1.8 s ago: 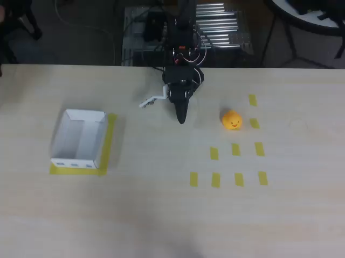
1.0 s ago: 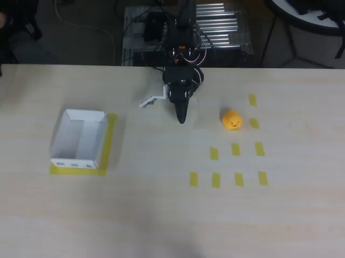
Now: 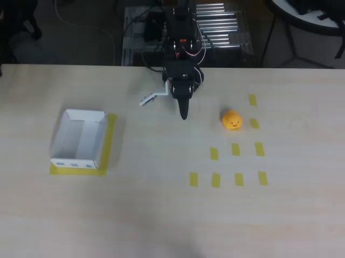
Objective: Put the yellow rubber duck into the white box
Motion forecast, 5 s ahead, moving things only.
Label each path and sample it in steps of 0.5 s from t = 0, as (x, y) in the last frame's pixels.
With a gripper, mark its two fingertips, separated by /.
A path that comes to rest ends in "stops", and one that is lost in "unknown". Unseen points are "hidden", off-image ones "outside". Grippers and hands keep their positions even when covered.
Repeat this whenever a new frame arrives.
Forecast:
gripper: (185, 120)/(185, 120) (189, 107)/(189, 107) (194, 97)/(211, 109) (209, 95)/(245, 108) (217, 110)/(253, 121) (221, 114)/(257, 124) (219, 114)/(253, 124) (217, 115)/(251, 126) (220, 117)/(252, 129) (221, 119)/(238, 126) (225, 121)/(232, 123)

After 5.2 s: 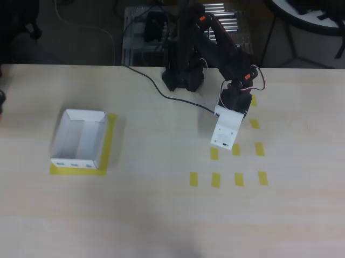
yellow rubber duck: hidden (192, 117) (112, 103) (79, 103) (74, 116) (73, 125) (73, 132) (72, 137) stops
gripper: (225, 121)/(231, 123) (212, 128)/(215, 132) (108, 109)/(105, 111) (74, 105)/(70, 106) (72, 121)/(68, 123) (71, 127)/(64, 131) (74, 130)/(66, 135) (100, 125)/(100, 125) (178, 125)/(178, 125) (182, 128)/(182, 128) (182, 128)/(182, 128)

